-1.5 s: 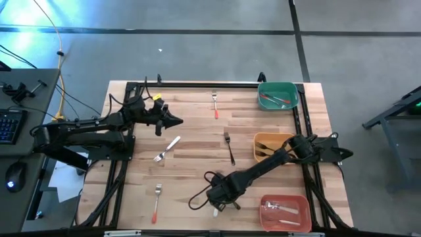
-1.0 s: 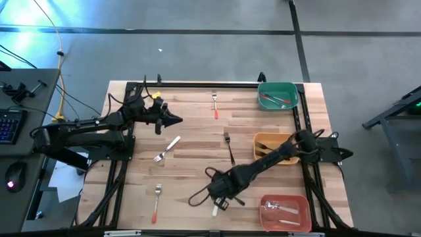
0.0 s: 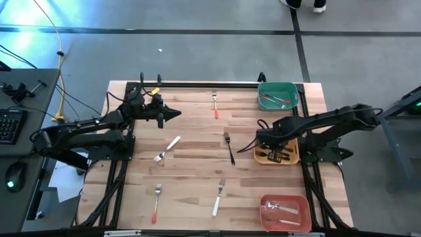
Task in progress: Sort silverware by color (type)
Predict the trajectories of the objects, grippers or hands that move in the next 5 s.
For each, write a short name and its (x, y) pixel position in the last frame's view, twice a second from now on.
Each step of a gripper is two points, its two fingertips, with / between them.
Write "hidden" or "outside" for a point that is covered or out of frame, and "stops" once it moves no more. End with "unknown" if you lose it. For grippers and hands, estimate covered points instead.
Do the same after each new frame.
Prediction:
red-handled fork: (215, 105) (215, 105) (215, 105) (215, 105) (215, 105) (215, 105) (217, 106) (232, 105) (258, 94) (276, 98) (276, 98)
robot's left gripper: (181, 113)/(181, 113) (180, 118)/(180, 118) (164, 143)/(164, 143) (156, 175)/(156, 175) (164, 164)/(164, 164) (162, 137)/(162, 137) (157, 128)/(157, 128) (158, 123)/(158, 123) (159, 120)/(159, 120) (165, 121)/(165, 121) (172, 126)/(172, 126)
robot's right gripper: (274, 146)/(274, 146) (275, 151)/(276, 149) (263, 144)/(263, 143) (255, 122)/(255, 122) (221, 108)/(225, 106) (212, 107)/(217, 105) (218, 112)/(219, 112) (225, 111)/(225, 111) (262, 94)/(262, 94) (277, 97)/(277, 97) (279, 100)/(280, 98)

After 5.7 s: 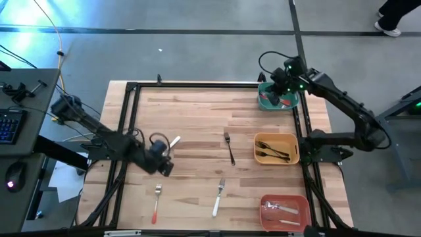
white-handled fork: (167, 149) (167, 149) (167, 149) (168, 149) (174, 150) (186, 141) (195, 130) (196, 126) (206, 131) (250, 160) (290, 205)
robot's left gripper: (170, 166)/(170, 166) (167, 159)/(169, 160) (166, 144)/(170, 148) (163, 149)/(166, 153) (166, 154)/(167, 154) (184, 146)/(184, 146) (196, 131)/(196, 131) (195, 131)/(195, 131) (196, 127)/(195, 128) (194, 124)/(194, 126) (193, 119)/(193, 120)
robot's right gripper: (265, 90)/(266, 90) (253, 95)/(253, 95) (249, 101)/(249, 101) (247, 104)/(247, 104) (244, 105)/(244, 105) (230, 117)/(231, 116) (201, 116)/(204, 114) (195, 114)/(196, 114) (199, 116)/(199, 116) (246, 159)/(246, 159) (278, 203)/(278, 203)

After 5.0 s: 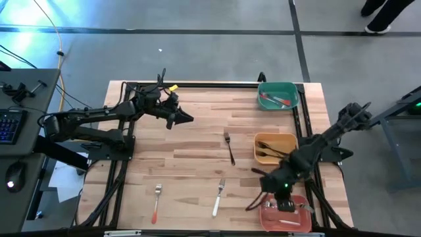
white-handled fork: (290, 205) (283, 207) (283, 210) (282, 213) stops
black fork: (230, 148) (230, 148) (230, 148) (230, 148) (230, 148) (230, 148) (230, 148) (230, 147) (232, 143) (238, 138) (271, 136)
robot's left gripper: (193, 119)/(193, 120) (192, 119)/(192, 119) (192, 119)/(192, 119) (188, 119)/(188, 119) (185, 121)/(185, 121) (184, 119)/(185, 119) stops
robot's right gripper: (278, 203)/(278, 203) (273, 208)/(273, 208) (271, 213)/(270, 209) (270, 205)/(270, 205) (217, 158)/(217, 158) (210, 127)/(211, 127) (225, 141)/(230, 140) (225, 142)/(230, 140) (227, 141)/(228, 141) (240, 138)/(240, 138) (277, 133)/(277, 133)

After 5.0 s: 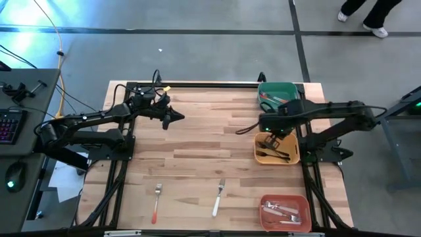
black fork: (271, 136) hidden hidden (282, 128) (282, 128) (281, 127) (278, 126) (275, 125) (272, 124) stops
robot's right gripper: (277, 133)/(277, 133) (283, 143)/(283, 143) (280, 132)/(280, 132) (277, 125)/(281, 123) (280, 126)/(280, 126) (282, 131)/(282, 131) (260, 124)/(260, 124) (272, 124)/(273, 120) (273, 128)/(273, 124) (272, 129)/(272, 125) (272, 127)/(272, 127)

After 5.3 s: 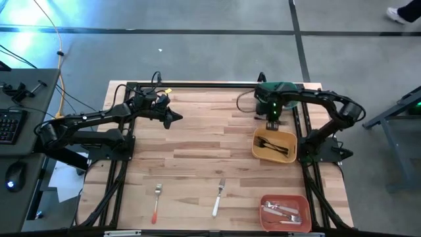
black fork: (270, 120) (268, 137) (272, 145) stops
red-handled fork: (157, 203) (157, 203) (157, 203) (157, 203) (157, 203) (157, 203) (157, 203) (157, 203) (160, 197) (168, 177) (181, 145)
robot's left gripper: (182, 117)/(182, 117) (182, 117)/(182, 117) (182, 117)/(182, 117) (182, 117)/(182, 117) (181, 131)/(181, 131) (168, 153)/(169, 153) (157, 187)/(160, 188) (155, 196)/(160, 196) (160, 194)/(160, 194) (166, 175)/(166, 175) (184, 131)/(184, 131)
robot's right gripper: (270, 122)/(270, 122) (268, 132)/(268, 132) (273, 145)/(273, 145) (273, 141)/(275, 139) (265, 132)/(265, 132) (247, 121)/(247, 121) (246, 121)/(246, 121) (246, 121)/(246, 121) (246, 121)/(246, 121) (244, 118)/(244, 118) (233, 112)/(233, 112)

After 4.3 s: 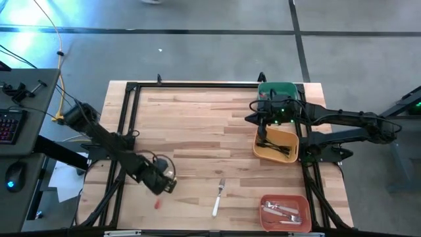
red-handled fork: (163, 190) (176, 158) (189, 126) (196, 113) (199, 113) (208, 103) (261, 90) (268, 94) (275, 99) stops
robot's left gripper: (165, 186)/(165, 186) (177, 152)/(177, 152) (191, 111)/(191, 111) (199, 109)/(199, 109) (200, 108)/(200, 108) (200, 107)/(199, 109) (200, 108)/(200, 110) (200, 109)/(200, 110) (200, 108)/(200, 110) (200, 110)/(200, 111) (189, 110)/(189, 110)
robot's right gripper: (245, 120)/(245, 119) (241, 114)/(241, 114) (218, 115)/(219, 114) (197, 117)/(199, 115) (195, 115)/(195, 115) (203, 106)/(203, 106) (252, 97)/(252, 97) (279, 97)/(279, 97) (279, 95)/(279, 95) (276, 95)/(278, 93) (259, 97)/(259, 96)

